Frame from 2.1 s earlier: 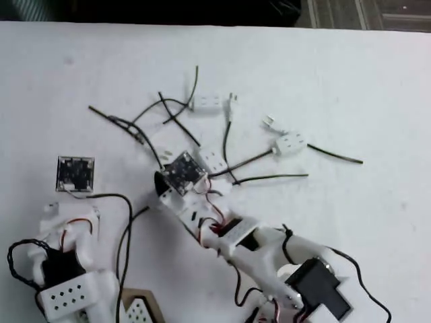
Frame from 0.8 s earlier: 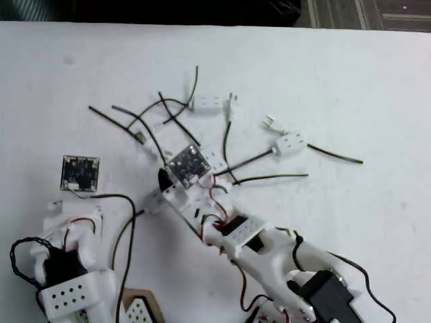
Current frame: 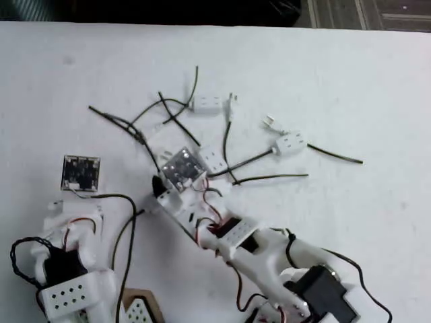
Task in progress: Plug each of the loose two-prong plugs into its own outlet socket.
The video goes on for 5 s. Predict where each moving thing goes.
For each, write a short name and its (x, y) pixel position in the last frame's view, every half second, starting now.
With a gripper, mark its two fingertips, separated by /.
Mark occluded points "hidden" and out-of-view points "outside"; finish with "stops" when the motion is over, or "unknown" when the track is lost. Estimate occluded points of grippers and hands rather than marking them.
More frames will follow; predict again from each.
right gripper: (155, 176)/(167, 171) (154, 174)/(166, 170) (156, 172)/(168, 168) (157, 174)/(169, 170) (159, 176)/(171, 171) (161, 178)/(172, 173) (163, 180)/(174, 175) (164, 182)/(175, 177) (166, 187)/(176, 182) (165, 192)/(176, 186) (162, 193)/(173, 187)

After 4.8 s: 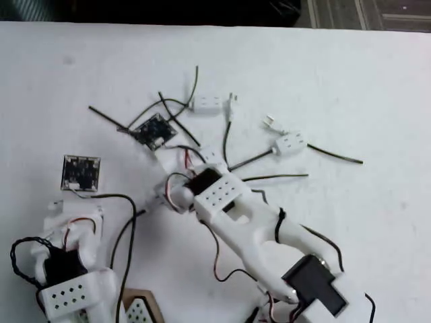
white two-prong plug with black cord: hidden hidden hidden (143, 180) (143, 180) (142, 180) (138, 179) (159, 171) (216, 175) (246, 198) (242, 200)
left gripper: (75, 194)/(83, 194) (75, 194)/(83, 194) (75, 194)/(83, 194) (75, 194)/(83, 194) (72, 194)/(81, 194) (63, 196)/(71, 196) stops
right gripper: (162, 192)/(173, 186) (162, 196)/(173, 189) (164, 202)/(175, 195) (169, 209)/(181, 199) (179, 201)/(191, 191) (164, 195)/(176, 186) (145, 188)/(156, 179) (158, 177)/(169, 170) (216, 183)/(228, 178) (249, 211)/(261, 206) (248, 219)/(260, 214)

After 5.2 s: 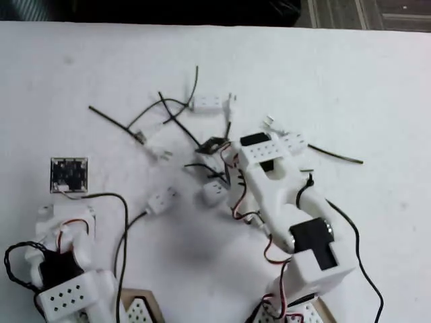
white two-prong plug with black cord: (241, 199) (244, 198) (225, 181) (185, 174) (166, 183) (165, 181) (170, 177) (172, 176) (171, 178) (171, 179) (172, 185)
right gripper: (247, 219)/(259, 214) (253, 221)/(265, 216) (228, 199)/(240, 193) (180, 186)/(192, 180) (155, 179)/(170, 174) (155, 178)/(169, 173) (160, 172)/(174, 169) (162, 172)/(175, 168) (162, 175)/(174, 171) (162, 178)/(174, 174) (163, 186)/(175, 181)

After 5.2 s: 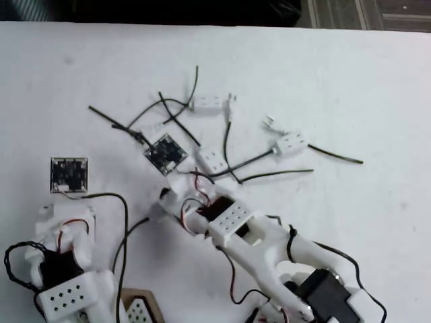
white two-prong plug with black cord: (172, 188) (178, 191) (179, 192) (180, 192) (184, 190) (185, 192) (184, 196) (183, 200) (187, 200) (190, 196) (190, 202)
white outlet socket with black cord: (166, 208) (172, 213) (173, 215) (174, 215) (174, 215) (175, 215) (175, 216) (176, 216) stops
right gripper: (164, 189)/(176, 184) (170, 194)/(181, 188) (171, 196)/(182, 190) (172, 199)/(184, 192) (172, 202)/(185, 194) (173, 204)/(186, 196) (174, 205)/(187, 198) (175, 207)/(189, 200) (179, 208)/(192, 201) (182, 209)/(195, 202) (180, 213)/(194, 206)

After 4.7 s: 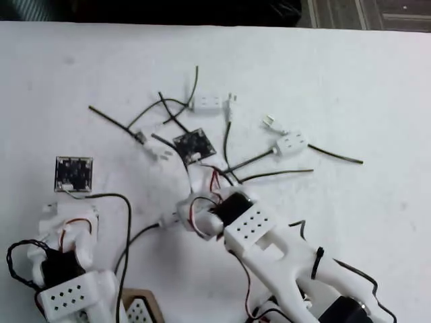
white two-prong plug with black cord: (191, 194) (189, 208) (187, 208) (182, 203) (184, 202) (183, 203) (183, 204) (186, 209) (185, 212) (190, 204) (207, 160)
white outlet socket with black cord: (178, 217) (177, 219) (177, 220) (176, 220) (176, 220) (176, 220) (177, 220) (176, 221) (174, 223) (177, 212) (195, 165)
right gripper: (182, 209)/(195, 203) (179, 215)/(193, 208) (177, 215)/(191, 208) (175, 213)/(188, 206) (177, 216)/(189, 209) (178, 219)/(190, 211) (180, 224)/(191, 213) (183, 228)/(191, 214) (181, 231)/(187, 213) (184, 219)/(190, 203) (201, 174)/(209, 161)

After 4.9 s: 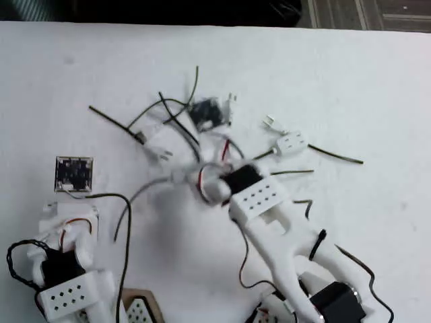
white two-prong plug with black cord: (201, 171) (232, 118) (263, 65) (262, 72) (262, 77) stops
white outlet socket with black cord: (189, 175) (220, 125) (252, 75) (251, 82) (251, 87) stops
left gripper: (69, 195)/(77, 195) (69, 195)/(77, 195) (69, 195)/(77, 195) (69, 195)/(77, 195) (71, 195)/(79, 195) (74, 193)/(83, 194) (82, 188)/(98, 192) (103, 174)/(138, 190) (137, 172)/(167, 191) (170, 170)/(196, 192) (194, 170)/(213, 191)
right gripper: (195, 184)/(203, 170) (226, 135)/(235, 123) (258, 85)/(267, 76) (270, 96)/(285, 91) (276, 117)/(296, 114) (272, 137)/(292, 135) (277, 141)/(296, 141) (293, 166)/(309, 166) (299, 169)/(314, 169) (305, 171)/(319, 172) (309, 173)/(322, 175)

